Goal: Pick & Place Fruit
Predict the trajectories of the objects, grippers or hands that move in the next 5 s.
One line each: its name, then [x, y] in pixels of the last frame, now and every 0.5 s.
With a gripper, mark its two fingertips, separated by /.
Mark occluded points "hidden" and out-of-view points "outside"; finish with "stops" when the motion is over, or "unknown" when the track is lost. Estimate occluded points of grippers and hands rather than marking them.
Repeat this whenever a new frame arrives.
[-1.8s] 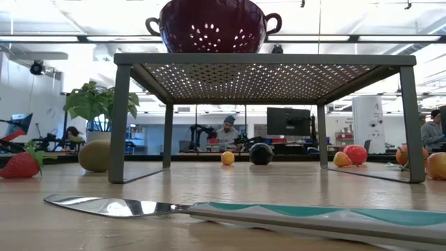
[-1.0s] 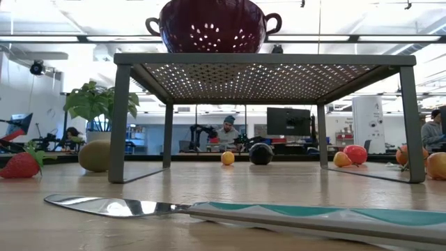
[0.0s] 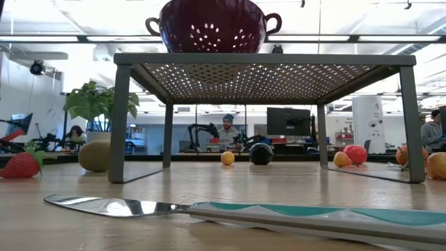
robot's left gripper: outside outside outside outside [217, 18]/[218, 7] [216, 35]/[217, 29] [220, 44]/[221, 39] [217, 33]/[218, 21] outside outside [126, 24]/[128, 8]
robot's right gripper: outside outside outside outside/[330, 5] outside/[331, 6] outside/[330, 7] outside/[331, 7] outside/[331, 8] [339, 4]/[334, 12] [359, 15]/[348, 24] [399, 73]/[388, 77]

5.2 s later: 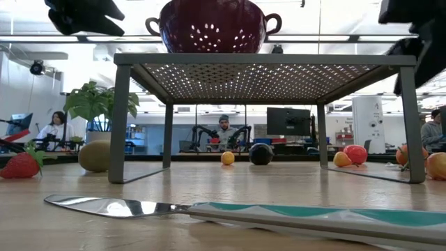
robot's left gripper: [124, 25]/[126, 9] [124, 24]/[126, 8] [125, 23]/[126, 7] [125, 23]/[127, 7] [125, 23]/[127, 6] [125, 24]/[127, 7] [125, 23]/[127, 7] [127, 14]/outside outside outside outside
robot's right gripper: [411, 89]/[397, 95] outside/[431, 109] outside/[426, 132] outside/[423, 150] outside/[426, 173] outside/[437, 174] outside outside outside outside outside

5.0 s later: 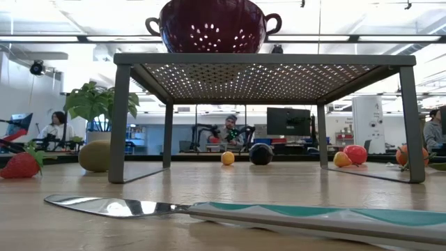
robot's left gripper: outside outside outside outside outside outside outside outside [226, 24]/[229, 14] [215, 46]/[217, 39] [206, 53]/[208, 47]
robot's right gripper: outside outside outside outside outside outside outside outside outside outside/[348, 6] outside/[348, 7]

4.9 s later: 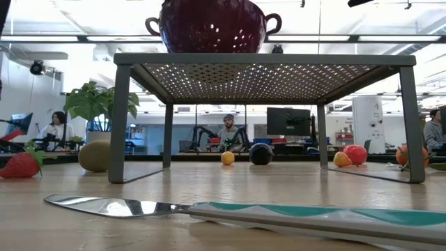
robot's left gripper: [208, 52]/[210, 46] [207, 52]/[210, 42] [196, 14]/[198, 2] [164, 6]/outside [140, 37]/[145, 26] [135, 48]/[140, 34] stops
robot's right gripper: outside/[348, 7] outside/[348, 6] [356, 4]/[350, 9] [365, 21]/[361, 25] [360, 48]/[362, 50] [351, 71]/[355, 75] [344, 100]/[342, 101] [342, 129]/[339, 128] [344, 147]/[340, 146] [343, 157]/[337, 156] [349, 165]/[344, 164]

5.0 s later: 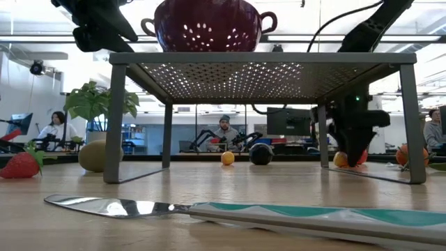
small yellow-orange pear: [342, 159] [341, 159] [340, 159] [341, 155] [332, 110] [321, 57] hidden hidden hidden hidden hidden
robot's left gripper: [135, 47]/[138, 33] [135, 47]/[138, 33] [135, 47]/[138, 33] [135, 47]/[138, 33] [135, 47]/[138, 33] [134, 47]/[138, 33] [153, 20]/outside outside outside outside outside
robot's right gripper: [349, 165]/[344, 164] [343, 164]/[338, 163] [339, 163]/[336, 162] [342, 160]/[339, 160] [326, 120]/[324, 121] [314, 56]/[313, 59] [314, 10]/[310, 16] outside outside outside outside

